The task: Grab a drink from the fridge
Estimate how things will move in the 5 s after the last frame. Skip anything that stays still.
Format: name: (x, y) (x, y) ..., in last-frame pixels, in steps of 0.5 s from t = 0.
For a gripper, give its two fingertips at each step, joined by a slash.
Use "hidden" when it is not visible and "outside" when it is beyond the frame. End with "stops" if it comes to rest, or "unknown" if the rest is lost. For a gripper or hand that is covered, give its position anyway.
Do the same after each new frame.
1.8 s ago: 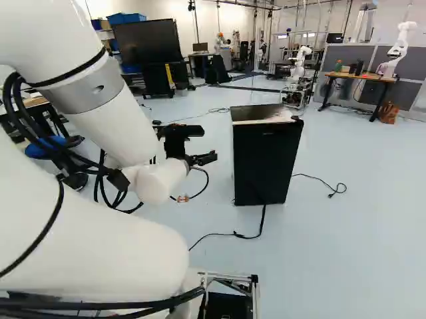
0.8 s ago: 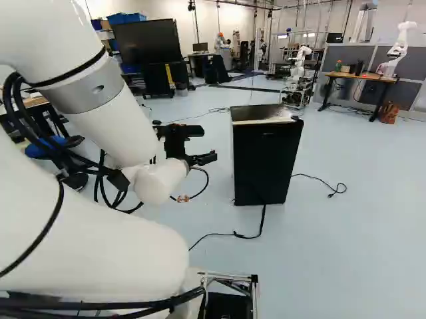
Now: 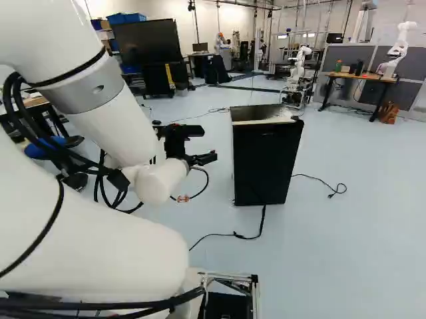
black mini fridge door: (265, 161) (266, 164) (267, 169) (269, 174) stops
robot's right gripper: (184, 151)/(214, 151) (184, 151)/(214, 151) (184, 151)/(214, 151) (184, 151)/(214, 151) (184, 151)/(214, 151) (185, 149)/(214, 150) (187, 149)/(215, 152) (192, 150)/(218, 155) (201, 149)/(225, 157) (211, 148)/(232, 157) (218, 146)/(238, 156)

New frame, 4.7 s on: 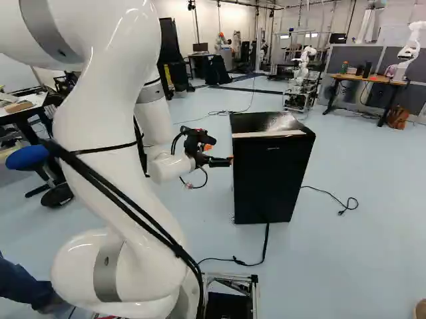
robot's right gripper: (214, 148)/(235, 158) (219, 144)/(238, 155) (219, 141)/(237, 152) (217, 141)/(234, 152) (214, 144)/(231, 155) (217, 146)/(233, 158) (222, 145)/(236, 158) (226, 144)/(239, 158) (230, 144)/(243, 158) (235, 145)/(248, 160) (240, 149)/(254, 165)

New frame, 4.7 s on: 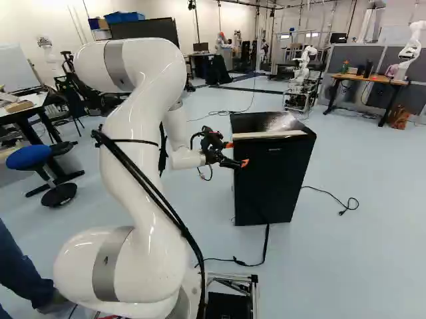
black mini fridge door: (271, 178) (272, 181) (272, 183) (273, 185) (273, 186) (276, 188) (279, 193) (284, 197) (288, 200) stops
robot's right gripper: (237, 147)/(250, 162) (241, 152)/(255, 168) (241, 159)/(255, 175) (234, 163)/(250, 180) (237, 159)/(251, 177) (250, 162)/(262, 182) (260, 169)/(272, 191) (274, 179)/(284, 206) (290, 192)/(296, 224) (284, 198)/(292, 232) (269, 192)/(279, 222)

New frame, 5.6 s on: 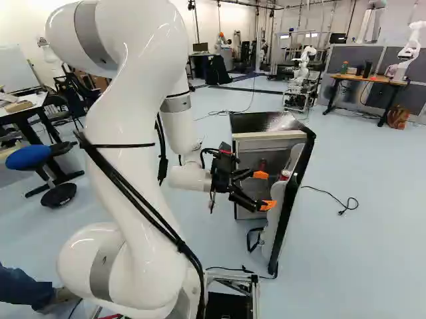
black mini fridge door: (289, 201) (289, 201) (294, 203) (298, 205) (308, 206) (319, 207) (327, 208) (331, 207) (335, 207) stops
robot's right gripper: (269, 179)/(278, 206) (279, 173)/(285, 200) (295, 175)/(298, 204) (314, 181)/(313, 212) (330, 181)/(326, 213) (346, 181)/(340, 213) (363, 181)/(354, 214) (380, 181)/(369, 214) (384, 186)/(373, 221) (374, 183)/(372, 219) (357, 174)/(366, 209)

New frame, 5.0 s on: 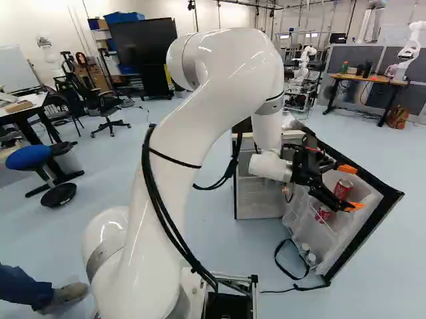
robot's right gripper: (357, 174)/(366, 209) (337, 166)/(355, 197) (324, 159)/(348, 184) (306, 152)/(333, 171) (288, 152)/(315, 166) (270, 154)/(297, 163) (256, 158)/(282, 163) (248, 161)/(272, 162) (250, 158)/(273, 158) (248, 155)/(271, 153) (248, 157)/(269, 155)

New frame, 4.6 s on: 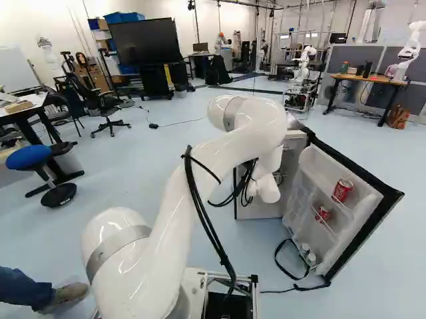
robot's right gripper: (248, 155)/(270, 153) (248, 158)/(269, 156) (249, 159)/(270, 157) (251, 159)/(271, 157) (254, 161)/(273, 158) (255, 162)/(275, 160) (255, 166)/(274, 163) (257, 164)/(271, 162) (261, 162)/(267, 161) (261, 159)/(268, 158) (262, 163)/(269, 162)

